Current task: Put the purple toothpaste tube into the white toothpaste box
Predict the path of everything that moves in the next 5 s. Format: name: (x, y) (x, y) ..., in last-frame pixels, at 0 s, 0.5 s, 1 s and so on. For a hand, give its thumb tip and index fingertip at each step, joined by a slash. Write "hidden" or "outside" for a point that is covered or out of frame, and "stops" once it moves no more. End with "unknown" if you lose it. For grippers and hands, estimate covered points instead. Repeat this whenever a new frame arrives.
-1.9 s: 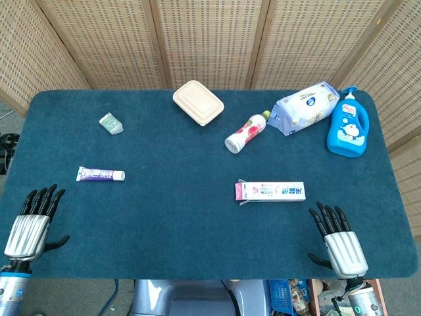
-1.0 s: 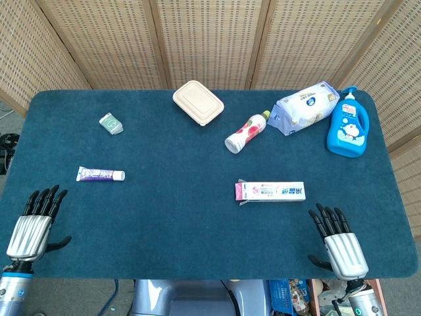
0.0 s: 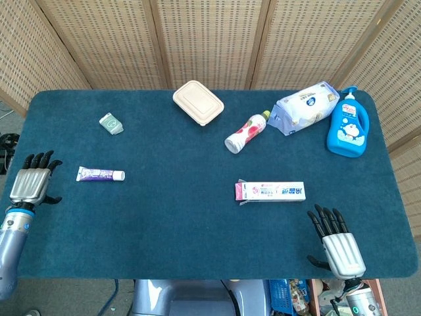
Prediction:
purple toothpaste tube: (101, 174) (101, 174) (101, 174) (101, 174) (101, 174) (103, 173) (106, 169) (108, 168) (108, 166) (112, 169) (113, 171)
left robot hand: (61, 198)/(62, 163) (70, 189)/(70, 159) (81, 188)/(81, 161) (90, 186)/(93, 161) (93, 186)/(96, 165) (94, 180)/(97, 167) (98, 176)/(99, 163) (100, 174)/(100, 162) (99, 173)/(100, 160) (104, 175)/(104, 163) (106, 176)/(106, 165)
right robot hand: (307, 257)/(308, 212) (307, 257)/(307, 212) (307, 257)/(307, 213) (307, 256)/(308, 212) (308, 255)/(309, 211) (309, 255)/(310, 211) (309, 254)/(310, 210) (295, 243)/(292, 199) (278, 233)/(273, 189) (266, 222)/(260, 181) (264, 214)/(259, 175)

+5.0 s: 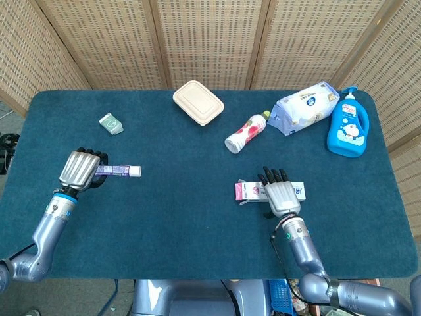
purple toothpaste tube: (113, 171) (112, 170) (113, 169) (117, 173) (130, 183) (148, 189) (155, 191) (161, 194) (168, 198) (171, 199) (173, 202)
white toothpaste box: (270, 192) (270, 192) (271, 196) (268, 198) (255, 197) (236, 202) (230, 200) (226, 201) (225, 202) (222, 204) (220, 204)
left robot hand: (106, 176)/(106, 165) (105, 176)/(105, 164) (106, 176)/(106, 164) (109, 179)/(110, 167) (122, 189)/(124, 176) (140, 196)/(142, 183) (146, 196)/(149, 184) (151, 199)/(155, 187) (158, 203)/(162, 191) (160, 205)/(164, 192) (160, 207)/(164, 195)
right robot hand: (264, 214)/(259, 175) (268, 209)/(266, 176) (267, 207)/(267, 183) (263, 209)/(265, 184) (252, 209)/(253, 184) (232, 214)/(233, 188) (226, 212)/(227, 186) (222, 213)/(222, 187) (221, 214)/(221, 188) (218, 216)/(218, 190) (217, 217)/(217, 190)

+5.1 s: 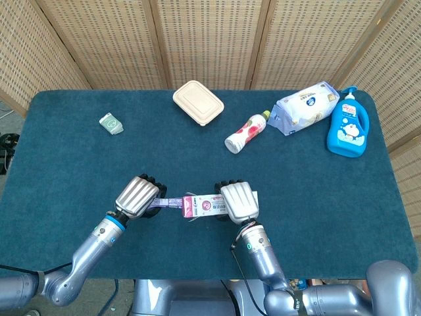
purple toothpaste tube: (173, 203) (178, 202) (184, 202) hidden hidden hidden hidden hidden hidden hidden hidden
white toothpaste box: (220, 204) (217, 207) (214, 206) (210, 205) (210, 200) (217, 192) (234, 184) (257, 192) (283, 207) (284, 211) (284, 211)
left robot hand: (160, 208)/(164, 196) (164, 207)/(168, 195) (172, 207)/(177, 194) (175, 209)/(182, 194) (174, 207)/(182, 184) (161, 205)/(169, 180) (146, 207)/(153, 182) (139, 209)/(145, 184) (131, 215)/(136, 188) (120, 218)/(122, 186) (105, 220)/(105, 188)
right robot hand: (216, 217)/(216, 190) (214, 219)/(213, 194) (210, 218)/(210, 192) (205, 217)/(206, 191) (206, 212)/(207, 186) (213, 204)/(217, 178) (229, 196)/(236, 171) (251, 204)/(256, 178) (277, 219)/(278, 193) (284, 227)/(282, 187) (285, 228)/(282, 186)

